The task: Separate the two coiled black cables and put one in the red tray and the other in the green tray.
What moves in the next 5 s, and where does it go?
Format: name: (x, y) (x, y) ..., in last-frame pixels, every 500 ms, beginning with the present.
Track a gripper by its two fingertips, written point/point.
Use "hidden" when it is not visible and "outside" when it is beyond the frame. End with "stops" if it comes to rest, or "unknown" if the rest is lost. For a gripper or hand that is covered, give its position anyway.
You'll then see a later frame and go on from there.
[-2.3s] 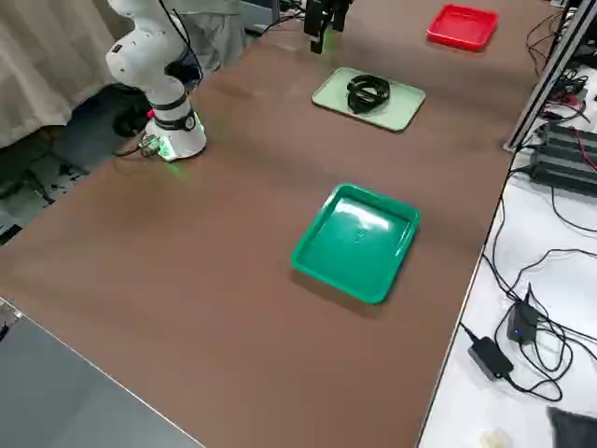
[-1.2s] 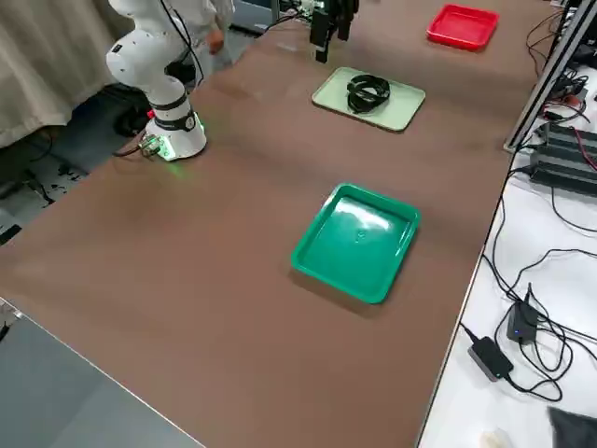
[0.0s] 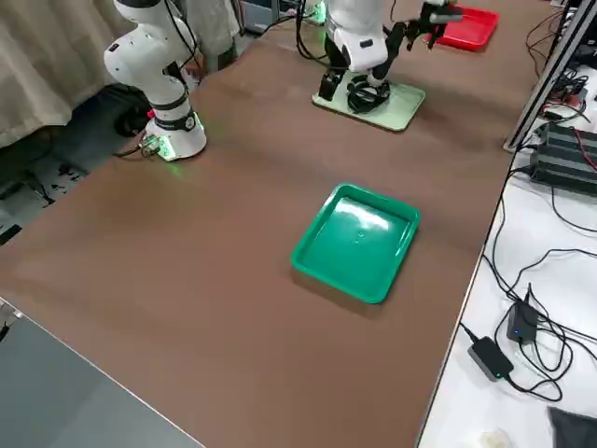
coiled black cable: (369, 90) (369, 90) (369, 90) hidden hidden hidden hidden hidden (385, 13) stops
left gripper: (326, 99)/(354, 81) (326, 100)/(357, 88) (329, 100)/(358, 93) (339, 97)/(355, 93) (348, 93)/(353, 91) (352, 80)/(357, 78) (356, 68)/(362, 66) (365, 60)/(371, 58) (373, 51)/(378, 49) (375, 47)/(380, 45) (372, 51)/(378, 50)
right gripper: (409, 50)/(430, 49) (395, 68)/(416, 68) (384, 81)/(403, 83) (386, 83)/(397, 85) (388, 81)/(394, 83) (392, 66)/(398, 68) (396, 51)/(401, 53) (396, 34)/(402, 35) (396, 20)/(402, 22) stops

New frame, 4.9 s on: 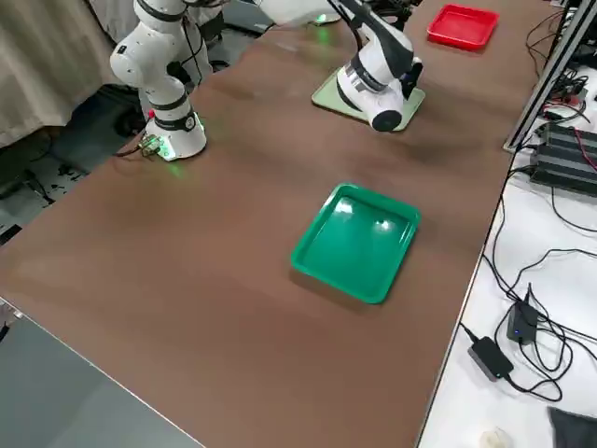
coiled black cable: (386, 9) (388, 9) (390, 6) (397, 3) (412, 10) (427, 18) (441, 17) (454, 12) (464, 10) (460, 18) (459, 22)
coiled black cable: hidden hidden hidden hidden hidden (362, 183) (362, 197) (362, 222) (361, 242) (358, 249) (358, 249)
left gripper: (372, 51)/(378, 49) (372, 52)/(378, 50) (373, 55)/(378, 54) (372, 70)/(378, 68) (366, 119)/(371, 116) (360, 168)/(365, 165) (356, 203)/(362, 199) (354, 227)/(360, 224) (352, 248)/(362, 242) (351, 236)/(374, 219) (350, 164)/(372, 139)
right gripper: (398, 17)/(404, 19) (400, 15)/(405, 17) (403, 11)/(408, 13) (409, 7)/(415, 8) (425, 7)/(430, 8) (440, 7)/(446, 8) outside outside outside outside outside

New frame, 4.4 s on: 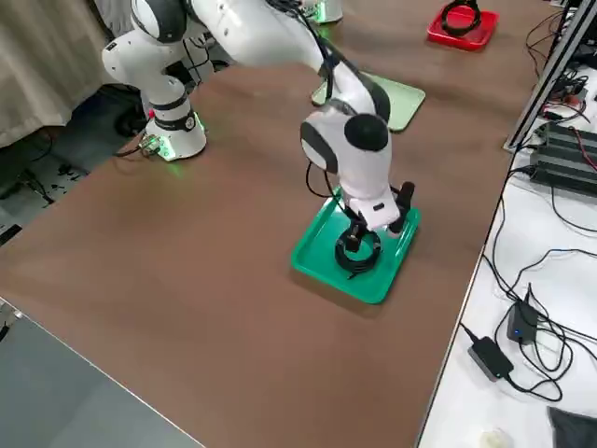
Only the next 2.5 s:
left gripper: (352, 250)/(374, 235) (350, 178)/(372, 155) (349, 106)/(370, 76) (342, 61)/(367, 35) (331, 50)/(356, 27) (329, 49)/(353, 27)

